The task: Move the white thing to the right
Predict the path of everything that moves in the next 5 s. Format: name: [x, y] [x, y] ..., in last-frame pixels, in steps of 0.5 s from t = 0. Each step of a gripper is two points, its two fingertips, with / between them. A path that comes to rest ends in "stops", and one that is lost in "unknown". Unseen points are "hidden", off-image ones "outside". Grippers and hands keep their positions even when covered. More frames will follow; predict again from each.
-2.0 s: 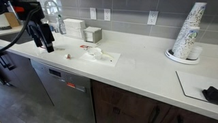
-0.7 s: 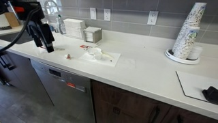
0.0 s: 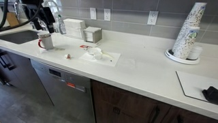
gripper: [53, 33]/[41, 30] [57, 32]/[44, 30] [64, 40]/[53, 38] [69, 46]/[58, 43] [69, 45]/[58, 43] [70, 49]/[60, 48] [71, 52]/[64, 51] [72, 54]/[67, 53] [72, 55]/[68, 54] [70, 54]/[70, 54] [70, 53]/[70, 53]

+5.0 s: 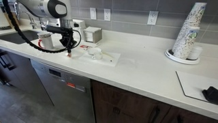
small white creamer cup with red lid: [68, 55] [76, 41] [83, 32] [88, 30] [97, 28] [107, 34] [111, 43] [114, 48] [116, 51] [116, 55] [116, 55]
gripper: [70, 53]/[70, 53] [77, 38]/[77, 38] [87, 28]/[87, 28] [87, 28]/[87, 28] [97, 25]/[97, 25] [106, 32]/[106, 32] [112, 41]/[112, 41] [114, 46]/[114, 46] [116, 49]/[116, 49] [117, 50]/[116, 51] [115, 44]/[111, 48]

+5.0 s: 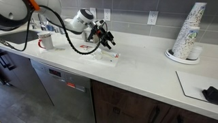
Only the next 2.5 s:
gripper: [115, 44]/[111, 48] [104, 36]/[97, 40] [95, 34]/[87, 37] [93, 36]/[85, 38] [89, 42]/[80, 42] [88, 46]/[80, 45]

